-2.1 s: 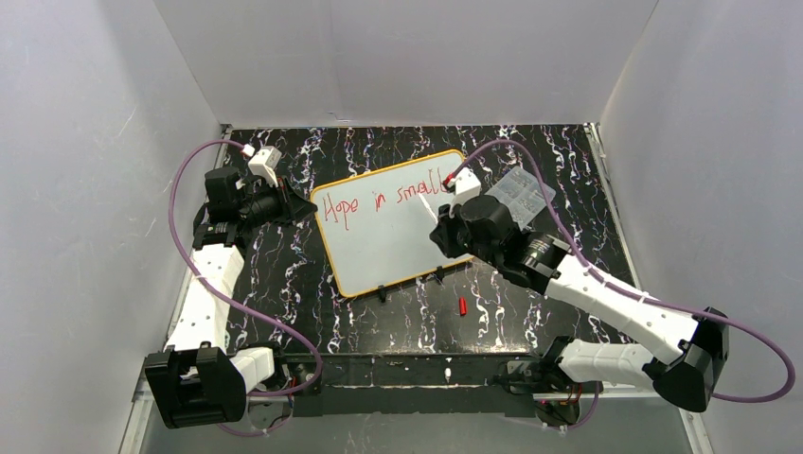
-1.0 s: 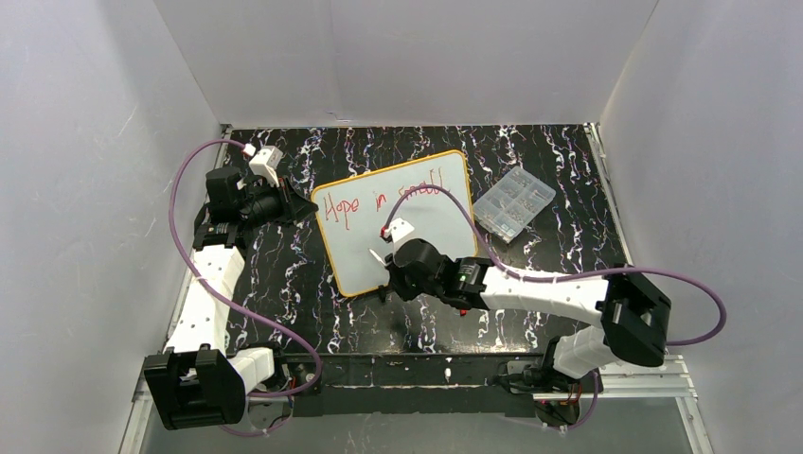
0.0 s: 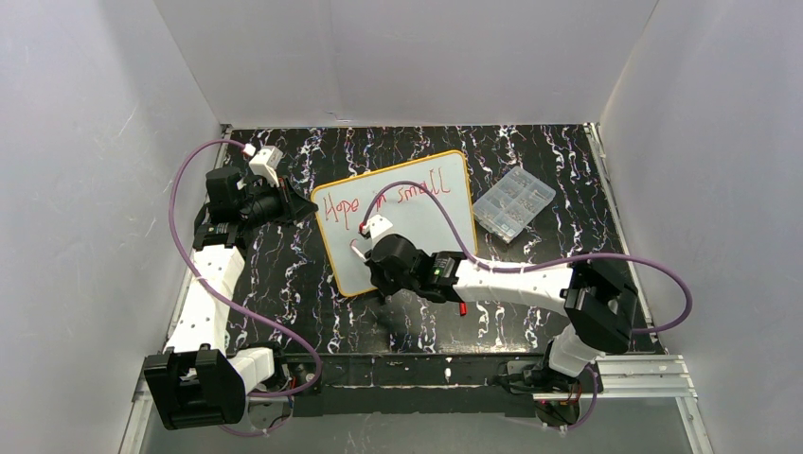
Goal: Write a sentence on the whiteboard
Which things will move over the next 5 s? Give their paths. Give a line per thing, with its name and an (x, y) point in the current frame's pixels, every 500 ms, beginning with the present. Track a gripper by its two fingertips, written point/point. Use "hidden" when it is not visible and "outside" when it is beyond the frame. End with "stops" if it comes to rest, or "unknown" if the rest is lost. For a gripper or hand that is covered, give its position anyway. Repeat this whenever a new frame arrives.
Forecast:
robot's right gripper: (374, 278)/(376, 277) (378, 283)/(380, 282) (382, 291)/(385, 290) (375, 286)/(377, 285) (379, 283)/(381, 281) (386, 282)/(388, 281) (388, 274)/(391, 272) (382, 268)/(384, 267) (385, 283)/(387, 282) (392, 288)/(395, 287) (384, 288)/(387, 286)

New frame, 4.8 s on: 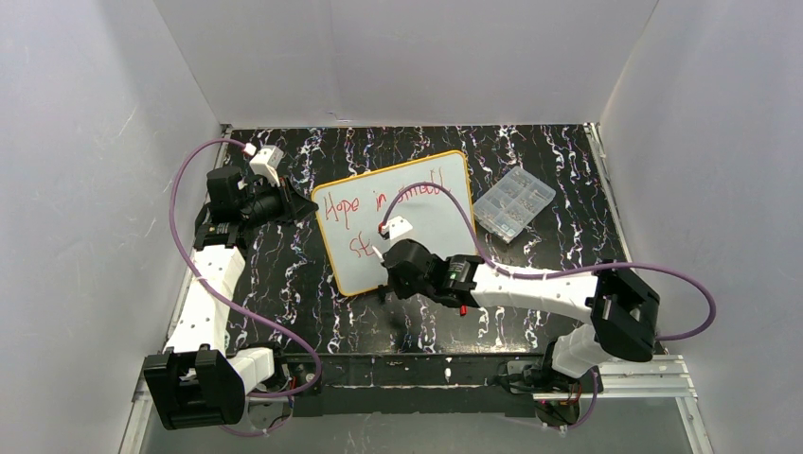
white marker pen: (385, 263) (378, 273) (374, 271) (373, 274) (374, 270) (380, 262) (389, 259) stops
robot's right gripper: (391, 281)/(393, 280) (384, 293)/(386, 291) (382, 290)/(384, 288) (381, 291)/(383, 290) (373, 292)/(376, 291) (388, 278)/(391, 276) (397, 277)/(399, 275) stops

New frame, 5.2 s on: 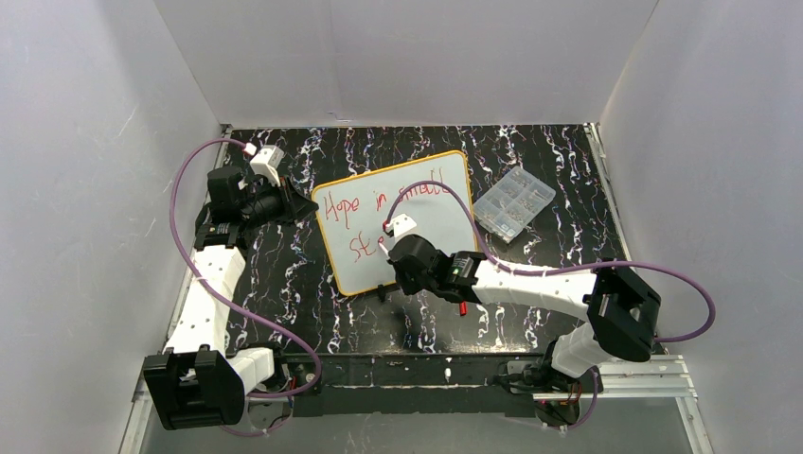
white marker pen: (391, 258) (395, 259) (402, 255) (403, 255) (405, 262) (408, 259) (402, 252) (405, 254) (408, 255) (407, 258) (404, 261)
robot's right gripper: (399, 277)/(402, 276) (403, 280)/(406, 279) (410, 273)/(412, 272) (409, 272)/(412, 271) (414, 285)/(417, 284) (413, 277)/(415, 276) (407, 269)/(409, 268) (409, 269)/(411, 268) (417, 274)/(419, 273) (412, 279)/(414, 278) (410, 280)/(413, 279)

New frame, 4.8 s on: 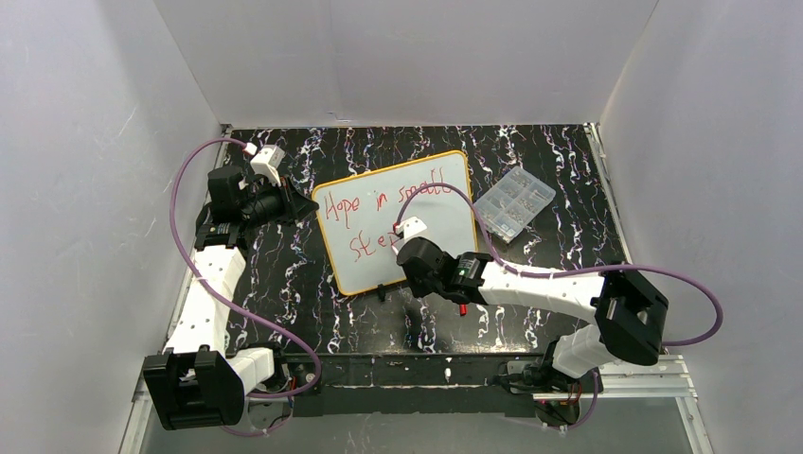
white marker pen: (404, 261) (409, 254) (417, 244) (415, 246) (417, 252) (421, 259) (421, 260) (426, 256) (427, 256) (437, 245) (438, 233)
robot's left gripper: (317, 204)/(319, 204) (317, 204)/(319, 204) (317, 204)/(319, 204) (317, 204)/(319, 204) (317, 204)/(319, 204) (317, 204)/(319, 204) (317, 204)/(319, 204) (317, 204)/(319, 204) (318, 204)/(320, 204) (309, 205)/(328, 208) (289, 199)/(319, 206)
robot's right gripper: (410, 280)/(413, 279) (412, 272)/(414, 270) (420, 262)/(422, 261) (418, 267)/(421, 266) (422, 273)/(425, 272) (427, 281)/(429, 280) (424, 276)/(427, 275) (430, 278)/(433, 277) (430, 279)/(433, 279) (437, 266)/(440, 265) (442, 249)/(444, 248)

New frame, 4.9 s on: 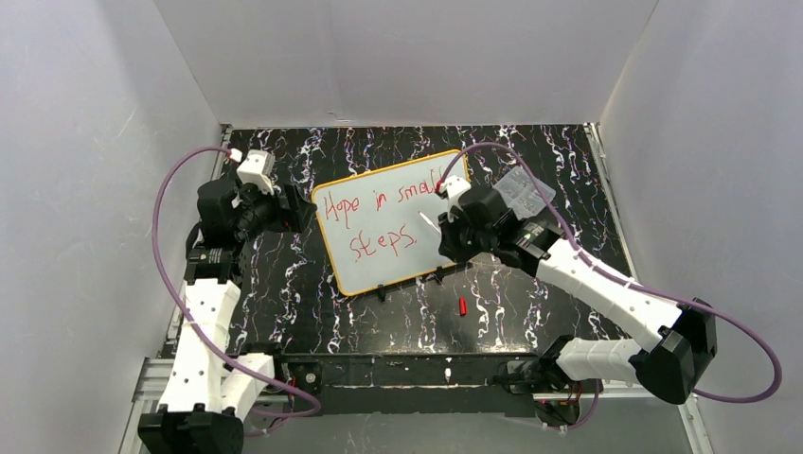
white marker pen: (439, 229) (429, 257) (418, 285) (423, 298) (425, 302) (426, 297) (427, 287) (429, 285) (470, 238) (542, 226) (549, 228)
robot's left gripper: (287, 199)/(316, 204) (342, 215)/(364, 238) (400, 267)/(407, 297) (411, 296)/(413, 311) (412, 306)/(412, 310) (411, 304)/(412, 307) (417, 297)/(419, 300) (416, 295)/(418, 299) (406, 282)/(425, 292) (451, 296)/(471, 302) (457, 307)/(470, 310)
robot's right gripper: (440, 250)/(443, 248) (434, 278)/(436, 276) (426, 309)/(427, 307) (424, 316)/(425, 315) (426, 318)/(426, 316) (422, 301)/(428, 290) (416, 290)/(418, 287) (417, 288)/(417, 287) (461, 234)/(463, 233) (527, 225)/(531, 224) (542, 226)/(546, 226)

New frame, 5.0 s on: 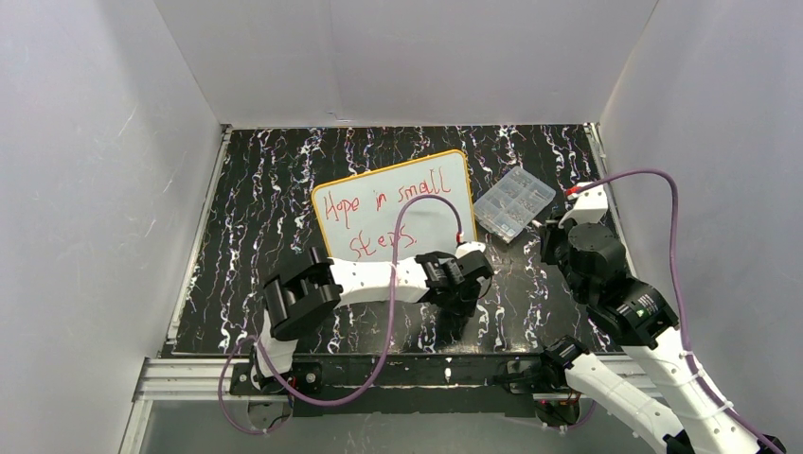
white marker pen: (550, 228) (550, 228) (548, 229) (548, 229) (549, 229) (550, 229) (536, 233) (490, 239) (436, 241) (431, 251) (427, 262)
red marker cap: hidden hidden hidden hidden hidden hidden hidden (422, 268) (389, 282) stops
robot's left gripper: (458, 307)/(470, 310) (454, 313)/(461, 315) (459, 310)/(470, 313) (457, 305)/(465, 308) (450, 302)/(461, 306) (455, 300)/(461, 302) (442, 301)/(444, 302) (405, 251)/(407, 253) (387, 283)/(388, 285) stops
robot's right gripper: (542, 226)/(545, 226) (542, 227)/(546, 227) (541, 229)/(545, 228) (541, 229)/(545, 229) (542, 228)/(546, 228) (542, 228)/(546, 228) (539, 229)/(542, 229) (482, 227)/(485, 226) (433, 239)/(435, 238) (429, 254)/(430, 253) (427, 259)/(428, 257)

